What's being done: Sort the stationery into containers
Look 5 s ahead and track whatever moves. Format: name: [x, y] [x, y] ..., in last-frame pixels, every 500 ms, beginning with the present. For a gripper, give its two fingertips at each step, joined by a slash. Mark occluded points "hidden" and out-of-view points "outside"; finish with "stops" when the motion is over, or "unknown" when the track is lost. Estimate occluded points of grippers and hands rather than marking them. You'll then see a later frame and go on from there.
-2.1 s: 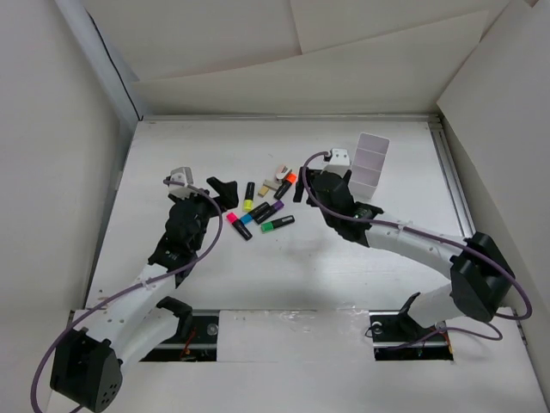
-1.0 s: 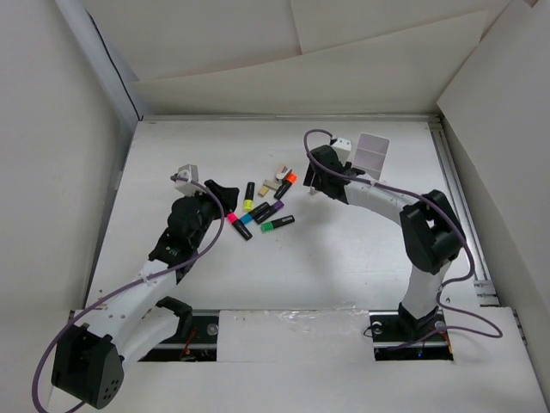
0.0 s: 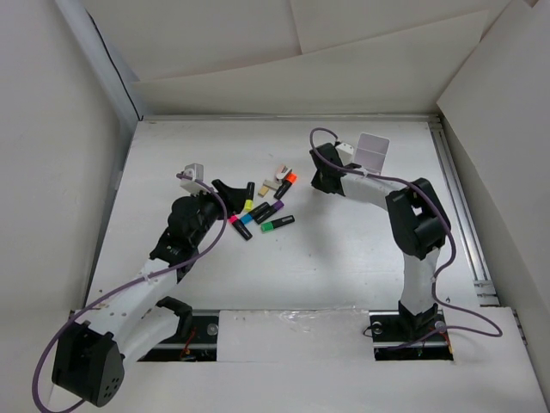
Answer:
robot's right gripper: [319, 184]/[321, 185] [334, 151]/[337, 152] [376, 129]/[378, 131] [374, 134]/[376, 135] [372, 135]/[374, 137] [369, 136]/[374, 140] [370, 133]/[378, 138] [370, 127]/[381, 133] [376, 133]/[379, 135] stops

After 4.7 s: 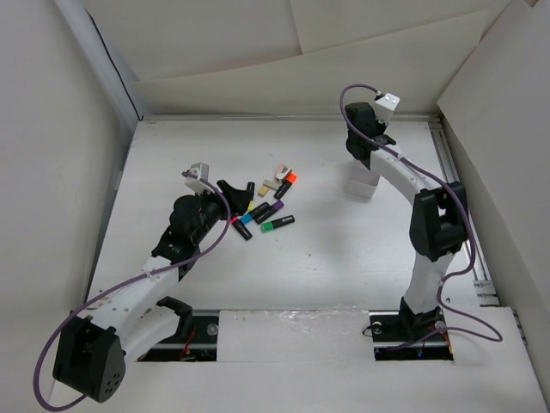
pink and white mini stapler: [283, 172] [283, 172] [283, 172] [283, 172] [283, 172] [283, 172] [283, 172] [283, 172] [282, 174] [284, 173] [314, 154]
robot's right gripper: [372, 133]/[375, 134] [376, 134]/[379, 135] [375, 133]/[378, 135] [363, 131]/[375, 138] [319, 149]/[319, 149] [277, 170]/[295, 170] [273, 168]/[289, 169] [278, 168]/[294, 169] [273, 171]/[288, 171] [275, 170]/[283, 171] [296, 146]/[304, 148]

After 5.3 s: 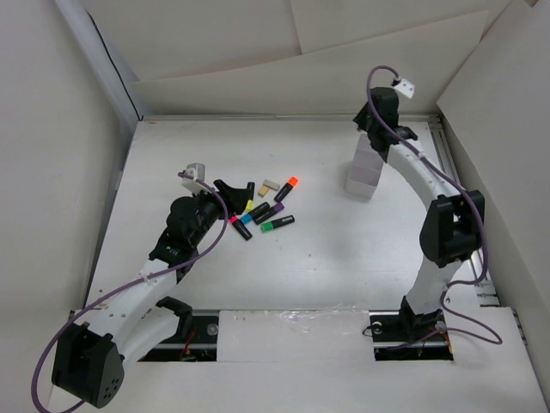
pink and white mini stapler: [361, 125] [375, 136] [373, 143] [370, 145] hidden hidden hidden hidden hidden hidden hidden
grey rectangular eraser: [271, 184] [271, 184] [271, 184] [271, 184] [271, 184] [271, 184] [271, 184] hidden hidden hidden [307, 157]
robot's right gripper: [360, 114]/[368, 119] [378, 126]/[385, 132] [376, 133]/[383, 139] [372, 134]/[383, 142] [368, 134]/[380, 142] [363, 134]/[371, 139] [281, 174]/[291, 173] [275, 179]/[287, 173] [271, 191]/[281, 184] [274, 188]/[277, 186] [300, 161]/[304, 161]

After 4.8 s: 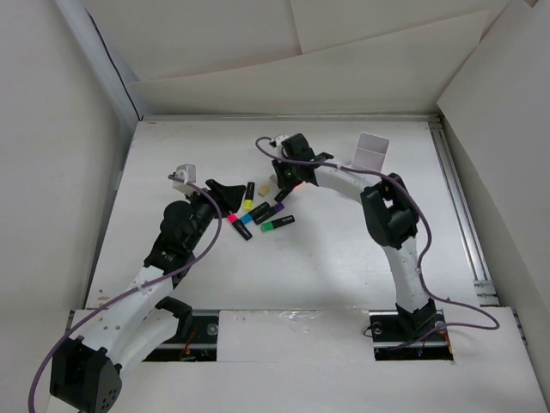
grey rectangular eraser: [276, 181] [360, 117] [373, 130] hidden hidden hidden hidden hidden hidden hidden hidden
robot's left gripper: [229, 187]/[243, 185] [231, 188]/[244, 186] [231, 188]/[244, 186] [231, 188]/[244, 186] [231, 188]/[244, 186] [231, 188]/[244, 186] [227, 188]/[241, 185] [222, 188]/[235, 185] [221, 189]/[234, 186] [215, 190]/[227, 186] [215, 190]/[228, 186]
robot's right gripper: [281, 185]/[284, 183] [354, 126]/[358, 128] [370, 137]/[373, 139] [368, 144]/[372, 146] [366, 142]/[374, 148] [365, 136]/[366, 137] [293, 161]/[294, 161] [263, 190]/[276, 185] [259, 195]/[275, 188] [259, 194]/[271, 188] [265, 190]/[273, 188]

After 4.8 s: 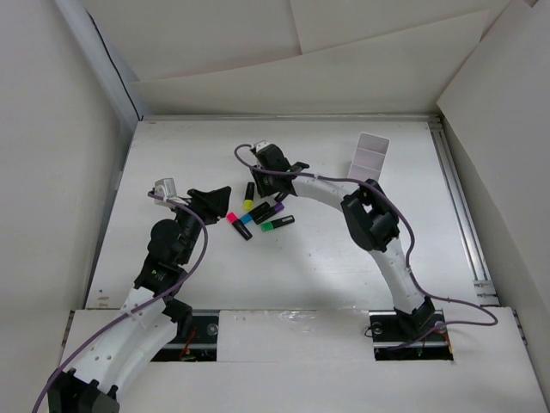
yellow-capped black highlighter: [248, 196] [248, 196] [248, 196] [248, 196] [248, 196] [248, 196] [248, 196] [248, 196] [250, 197] [250, 189] [276, 170]
robot's left gripper: [215, 190]/[228, 186] [218, 191]/[231, 188] [221, 192]/[234, 189] [222, 193]/[235, 189] [222, 193]/[235, 189] [218, 191]/[231, 187] [208, 191]/[220, 187] stops
robot's right gripper: [260, 191]/[267, 188] [318, 143]/[326, 144] [371, 134]/[378, 138] [370, 139]/[377, 143] [368, 137]/[379, 145] [307, 153]/[307, 153] [240, 180]/[255, 179] [247, 186]/[257, 186] [249, 189]/[255, 188] [245, 188]/[252, 188] [266, 154]/[272, 156]

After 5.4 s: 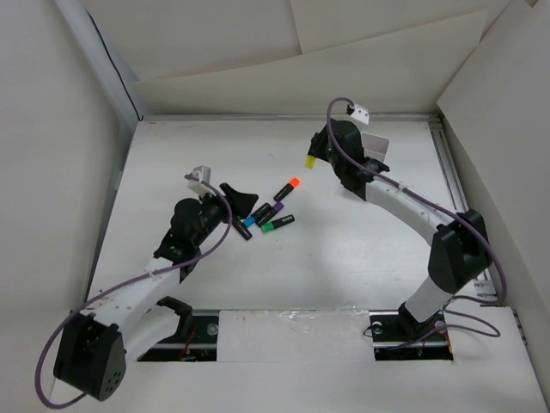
yellow-capped black highlighter: [314, 151] [312, 169] [298, 180] [291, 186] [287, 189] [287, 192] [290, 195] [291, 198] [300, 192] [333, 170] [367, 155]
robot's left gripper: [242, 197]/[256, 195] [273, 195]/[289, 201] [277, 194]/[294, 197] [283, 191]/[294, 192] [286, 191]/[290, 192] [288, 193]/[292, 194] [291, 198]/[295, 200] [292, 199]/[295, 202] [283, 191]/[299, 201] [266, 183]/[287, 189] [250, 162]/[270, 157]
robot's right gripper: [314, 138]/[321, 141] [311, 152]/[317, 154] [295, 167]/[301, 168] [284, 173]/[290, 174] [281, 174]/[287, 175] [280, 176]/[296, 179] [285, 177]/[296, 178] [286, 179]/[291, 179] [293, 176]/[297, 176] [340, 148]/[345, 150] [381, 143]/[386, 148]

